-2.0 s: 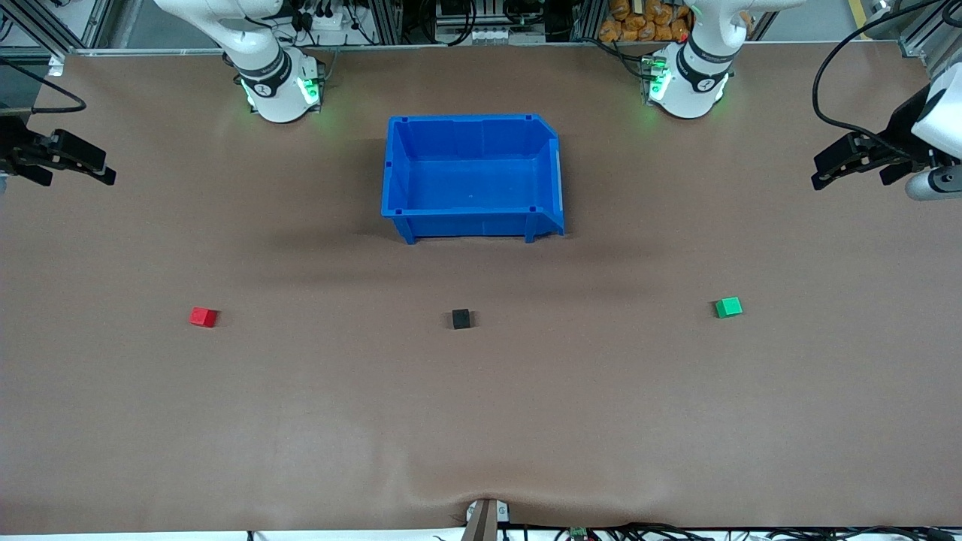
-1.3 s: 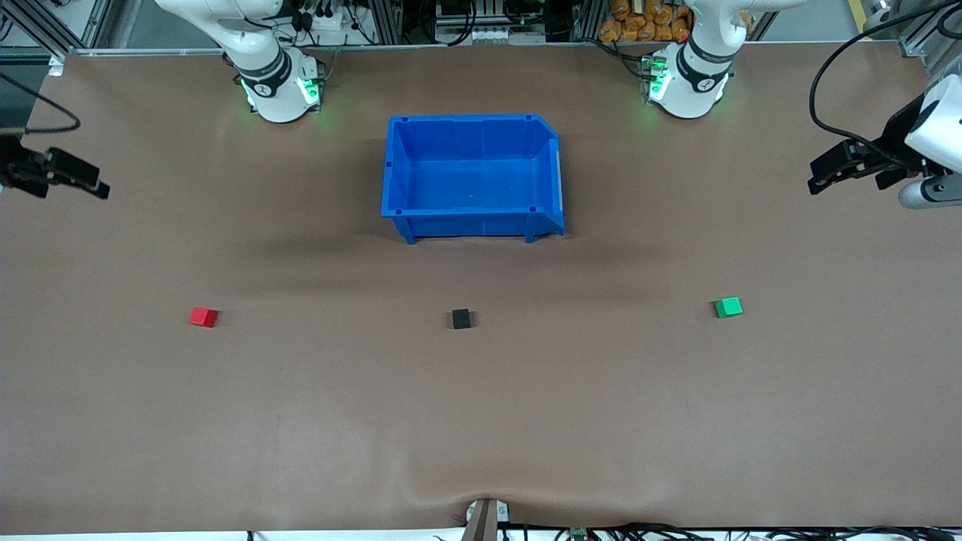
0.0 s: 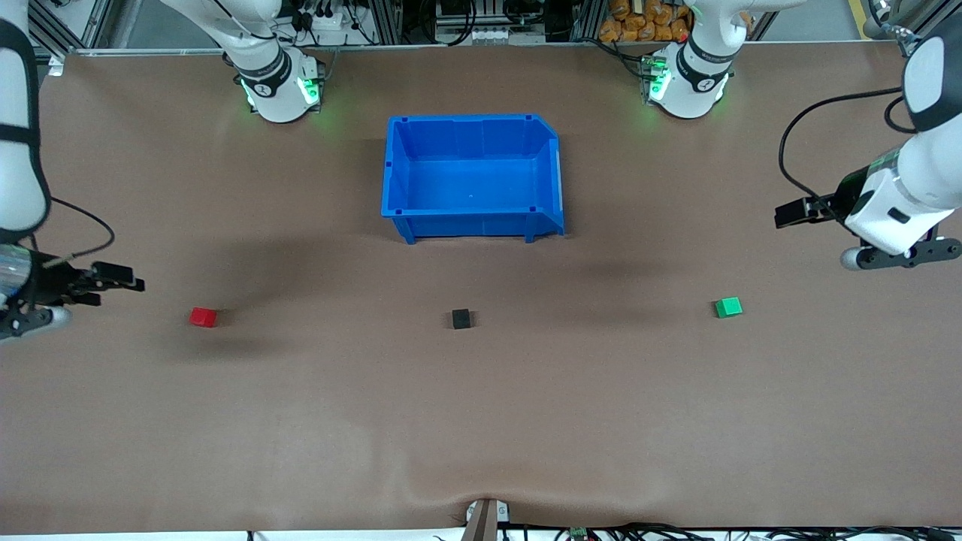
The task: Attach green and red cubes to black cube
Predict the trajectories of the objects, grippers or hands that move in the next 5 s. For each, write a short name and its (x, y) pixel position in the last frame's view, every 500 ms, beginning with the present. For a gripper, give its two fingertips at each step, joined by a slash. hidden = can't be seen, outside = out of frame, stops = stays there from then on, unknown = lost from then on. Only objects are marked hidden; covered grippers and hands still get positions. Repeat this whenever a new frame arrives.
red cube: (203, 317) (203, 317) (203, 317) (203, 317) (202, 318) (200, 320) (198, 321) (198, 339) (253, 349) (314, 338) hidden
green cube: (727, 307) (727, 307) (727, 307) (727, 307) (727, 307) (727, 307) (727, 307) (727, 307) (725, 307) (723, 314) (713, 330)
robot's left gripper: (783, 226)/(839, 219) (757, 263)/(807, 256) (738, 289)/(782, 283) (724, 305)/(762, 295) (719, 316)/(757, 304) (716, 319)/(751, 308) (717, 319)/(748, 309) (720, 318)/(743, 310) (722, 317)/(737, 312) (726, 323)/(741, 318) (718, 342)/(732, 333)
robot's right gripper: (101, 299)/(142, 287) (140, 308)/(180, 312) (160, 313)/(196, 325) (181, 311)/(215, 322) (183, 313)/(220, 317) (186, 311)/(215, 313) (193, 312)/(209, 311) (180, 339)/(195, 328) (231, 360)/(239, 343) (322, 350)/(326, 333) (389, 340)/(392, 323)

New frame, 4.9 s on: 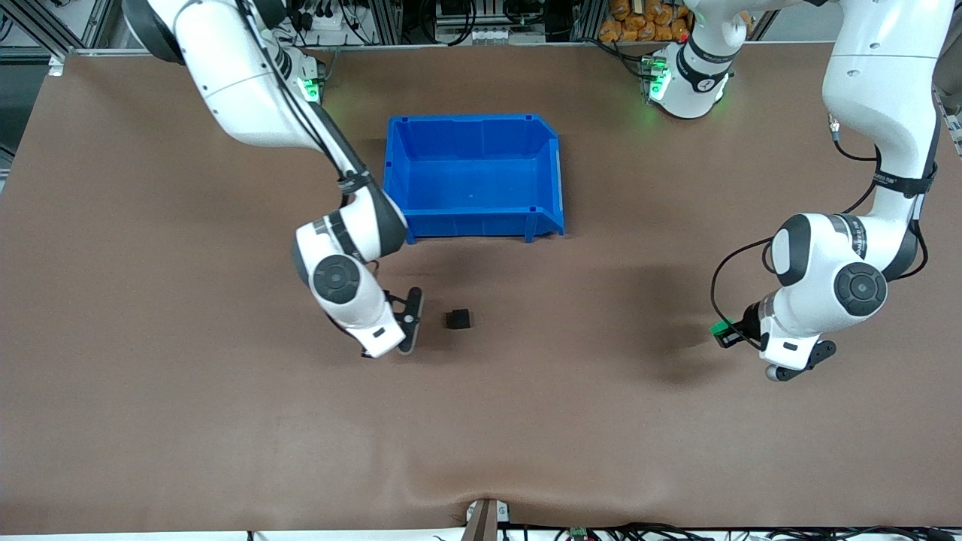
green cube: (721, 329) (660, 337) (587, 341) (543, 340) (518, 333) (493, 332) (478, 329) (477, 323) (472, 319) (469, 314) (464, 307)
robot's left gripper: (723, 340)/(737, 332) (662, 345)/(672, 332) (590, 350)/(597, 335) (549, 348)/(553, 332) (523, 342)/(525, 326) (495, 342)/(495, 326) (483, 338)/(483, 322) (483, 327)/(480, 311) (480, 324)/(475, 308) (474, 316)/(470, 300) (470, 312)/(467, 297)
robot's right gripper: (383, 341)/(386, 325) (410, 329)/(414, 313) (424, 328)/(427, 312) (432, 323)/(436, 308) (426, 336)/(436, 301) (346, 363)/(370, 324) (194, 382)/(240, 346) (74, 321)/(136, 294) (17, 248)/(83, 232) (28, 196)/(85, 194) (18, 189)/(75, 189)

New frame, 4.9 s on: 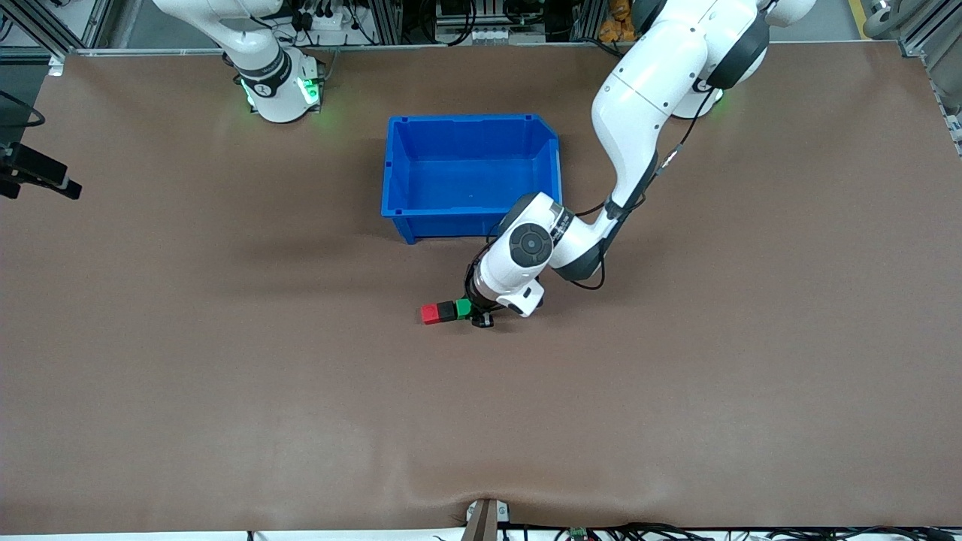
red cube: (430, 314) (431, 307) (447, 303) (455, 301) stops
black cube: (446, 311) (448, 305) (463, 304) (472, 304) stops
green cube: (463, 308) (466, 305) (479, 305) stops
robot's left gripper: (470, 312)/(467, 296) (472, 310)/(471, 295) (482, 311)/(484, 295) (503, 323)/(506, 295) (531, 330)/(546, 290) (583, 325)/(612, 288) (666, 313)/(708, 282) (758, 282)/(812, 261) (809, 265)/(869, 251) (824, 251)/(889, 243) (819, 239)/(884, 233)

